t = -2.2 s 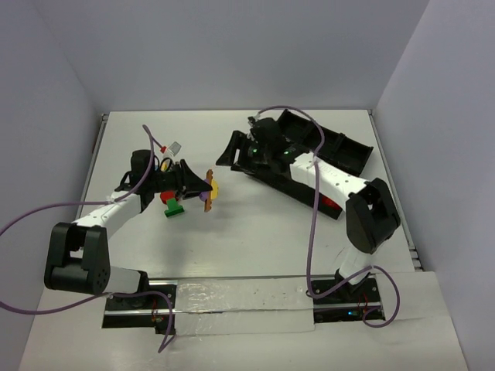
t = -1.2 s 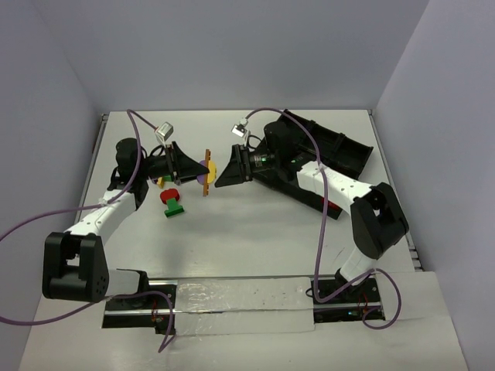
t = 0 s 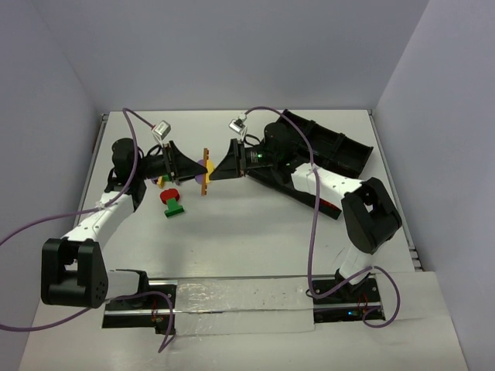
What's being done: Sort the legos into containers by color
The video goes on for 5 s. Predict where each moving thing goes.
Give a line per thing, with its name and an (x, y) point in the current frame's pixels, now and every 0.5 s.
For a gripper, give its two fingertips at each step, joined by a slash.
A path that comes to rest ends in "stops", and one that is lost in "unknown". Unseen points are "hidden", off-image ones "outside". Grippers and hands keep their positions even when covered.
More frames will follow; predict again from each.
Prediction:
brown plate with yellow brick: (207, 172) (215, 175) (182, 183) (182, 179) hidden hidden hidden hidden hidden (182, 179) (182, 179)
purple brick: (200, 172) (202, 175) (201, 174) (200, 175) (209, 184) (223, 195) (230, 198) (235, 197) stops
robot's left gripper: (206, 171)/(207, 169) (208, 175)/(209, 172) (206, 174)/(207, 171) (203, 176)/(206, 172) (204, 183)/(211, 180) (220, 195)/(228, 192) (224, 199)/(232, 196) (221, 197)/(243, 190) (201, 182)/(225, 175) (169, 188)/(193, 178) (167, 202)/(190, 193)
robot's right gripper: (209, 177)/(211, 178) (219, 178)/(221, 178) (227, 176)/(227, 176) (231, 180)/(231, 180) (251, 172)/(260, 172) (270, 165)/(285, 166) (276, 173)/(291, 175) (274, 178)/(290, 180) (263, 187)/(279, 186) (230, 198)/(250, 194) (227, 199)/(248, 194)

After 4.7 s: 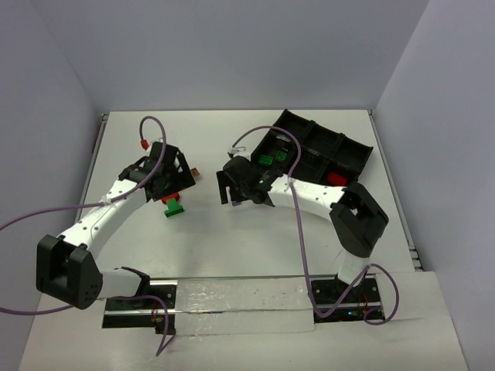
purple brick: (235, 197) (235, 197) hidden hidden hidden hidden hidden (295, 178) (295, 178) (295, 178) hidden
robot's left gripper: (168, 193)/(191, 184) (168, 199)/(191, 190) (172, 201)/(195, 192) (171, 202)/(194, 194) (171, 195)/(193, 186) (172, 190)/(194, 181) (168, 186)/(190, 176) (140, 179)/(156, 164) (145, 184)/(160, 172) (159, 201)/(178, 190) (163, 205)/(178, 197)
robot's right gripper: (224, 196)/(245, 192) (228, 199)/(249, 195) (231, 201)/(246, 197) (231, 195)/(239, 193) (291, 165)/(300, 166) (297, 172)/(305, 174) (293, 165)/(308, 169) (292, 160)/(308, 164) (279, 165)/(295, 168) (269, 170)/(286, 171) (267, 171)/(284, 172)

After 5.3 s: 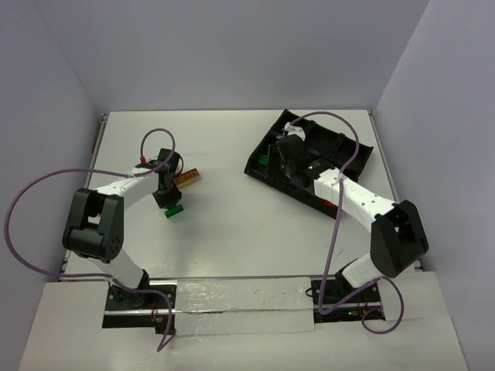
red rounded brick: hidden (183, 179) (213, 176) (216, 175) (214, 172) (258, 153) hidden (332, 184) hidden (335, 184) (335, 184)
long green plate: (174, 212) (185, 197) (211, 196) (213, 196) (213, 194) (212, 198) (208, 192) (206, 182) (204, 183) (202, 183) (200, 183)
small green brick: (172, 206) (183, 192) (211, 192) (214, 191) (214, 189) (213, 194) (210, 187) (205, 178) (202, 179) (200, 179) hidden
small green brick: hidden hidden (212, 187) (215, 185) (214, 184) (213, 188) (210, 182) (205, 173) (201, 174) hidden hidden
robot's left gripper: (167, 206)/(175, 203) (180, 190)/(188, 187) (209, 187)/(215, 186) (213, 185)/(218, 184) (212, 184)/(217, 183) (211, 189)/(217, 188) (207, 182)/(214, 181) (203, 174)/(210, 171) (200, 175)/(207, 171) (196, 178)/(203, 173) (194, 177)/(201, 172)
robot's right gripper: (267, 171)/(284, 172) (268, 171)/(285, 172) (236, 163)/(253, 165) (212, 175)/(228, 177) (211, 170)/(219, 172) (256, 150)/(263, 154) (331, 176)/(340, 181) (326, 175)/(341, 182) (261, 165)/(279, 161) (212, 184)/(228, 181) (200, 179)/(214, 178)

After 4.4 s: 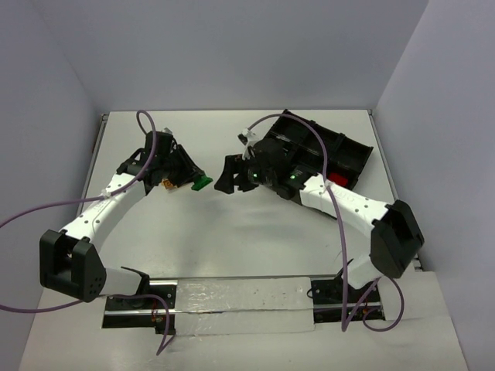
long green plate: (202, 183) (200, 183) (198, 183) (205, 189) (232, 186) (268, 160) (274, 158) (276, 160) hidden hidden hidden
small green brick: (200, 179) hidden hidden hidden (199, 182) (197, 179) (200, 182) (211, 183) (209, 191) (209, 213) (210, 214)
small green brick: hidden hidden hidden hidden (197, 178) (195, 175) (199, 177) (211, 178) (209, 185) (208, 208) hidden
robot's left gripper: (196, 178)/(203, 173) (195, 177)/(201, 172) (193, 176)/(200, 171) (197, 181)/(204, 176) (194, 179)/(201, 174) (192, 176)/(199, 172) (196, 178)/(203, 174) (209, 179)/(216, 177) (203, 186)/(210, 184) (205, 208)/(213, 207) (201, 212)/(223, 210)
robot's right gripper: (215, 186)/(231, 183) (201, 179)/(215, 178) (197, 177)/(204, 177) (204, 183)/(211, 183) (221, 191)/(229, 191) (268, 156)/(276, 158) (265, 141)/(282, 146) (244, 148)/(260, 149) (239, 167)/(256, 169) (253, 172)/(271, 174) (253, 173)/(272, 175)

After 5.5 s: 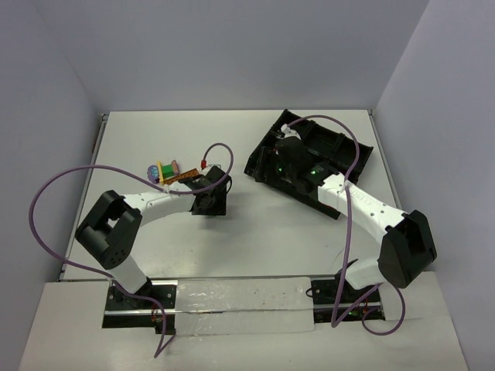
robot's left gripper: (204, 212)/(220, 212) (206, 212)/(217, 212) (208, 211)/(216, 212) (208, 209)/(221, 211) (210, 209)/(223, 210) (213, 209)/(226, 212) (214, 209)/(222, 211) (219, 196)/(227, 198) stops
robot's right gripper: (254, 175)/(272, 177) (254, 177)/(273, 179) (251, 178)/(269, 180) (247, 179)/(264, 180) (246, 180)/(264, 181) (246, 181)/(264, 182) (246, 181)/(264, 182) (238, 184)/(256, 186) (221, 179)/(235, 184) (219, 184)/(225, 189) (221, 183)/(226, 187)

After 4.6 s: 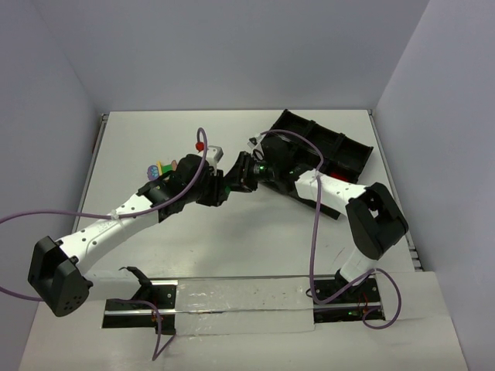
brown plate with yellow brick: hidden hidden hidden hidden hidden (182, 179) hidden (182, 179) (182, 179) (185, 181) (193, 188)
small green brick: (227, 190) (230, 188) (240, 167) (258, 167) (273, 167) (273, 167) (273, 169) stops
robot's left gripper: (218, 194)/(226, 196) (220, 193)/(228, 195) (216, 190)/(224, 192) (222, 190)/(230, 191) (236, 170)/(244, 169) (255, 153)/(263, 153) (259, 153)/(280, 153) (192, 150)/(211, 144) (159, 177)/(182, 171) (173, 176)/(196, 174) (188, 184)/(211, 184)
robot's right gripper: (219, 185)/(224, 188) (224, 182)/(228, 186) (236, 160)/(241, 165) (271, 151)/(279, 153) (268, 145)/(287, 148) (316, 143)/(336, 152) (317, 162)/(337, 171) (304, 161)/(323, 169) (286, 158)/(304, 165) (278, 160)/(297, 166) (277, 159)/(296, 165)

